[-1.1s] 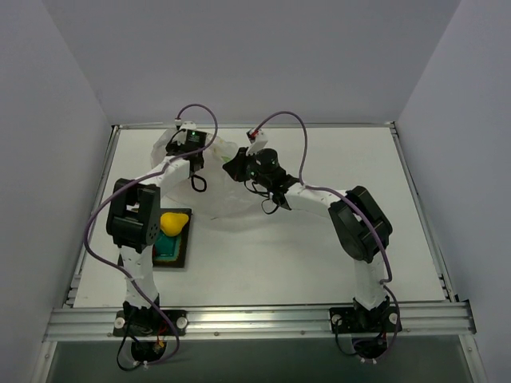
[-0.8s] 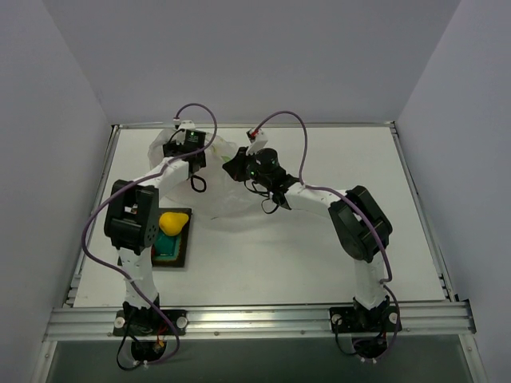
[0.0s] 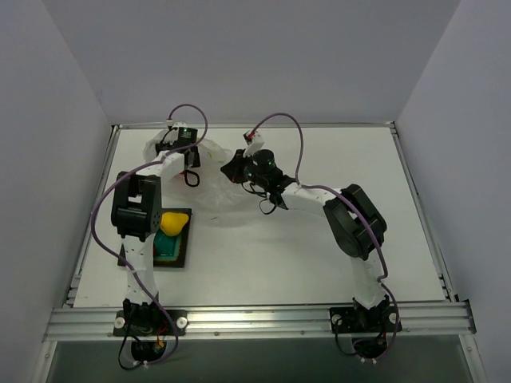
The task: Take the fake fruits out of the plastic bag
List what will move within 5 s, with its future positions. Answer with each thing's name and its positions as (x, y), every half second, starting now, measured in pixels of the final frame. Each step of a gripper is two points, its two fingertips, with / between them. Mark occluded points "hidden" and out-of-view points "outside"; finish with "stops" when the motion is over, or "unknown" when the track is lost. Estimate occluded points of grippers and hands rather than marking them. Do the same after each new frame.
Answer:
red fake tomato: (183, 166) (185, 163) (192, 161) (187, 184) (152, 223) (163, 243) (167, 245) stops
robot's left gripper: (167, 166)/(190, 162) (175, 164)/(193, 159) (186, 162)/(204, 155) (188, 180)/(207, 174) (148, 232)/(167, 221) (155, 246)/(175, 236) (158, 249)/(178, 240) (157, 251)/(182, 240) (160, 248)/(187, 236) (168, 188)/(196, 181) (136, 203)/(169, 199)
robot's right gripper: (221, 168)/(221, 168) (220, 167)/(220, 167) (216, 161)/(216, 161) (216, 156)/(216, 156) (218, 159)/(218, 159) (218, 158)/(218, 158) (216, 161)/(220, 161) (211, 149)/(232, 148) (230, 142)/(253, 141) (291, 154)/(294, 154) (323, 176)/(343, 181)

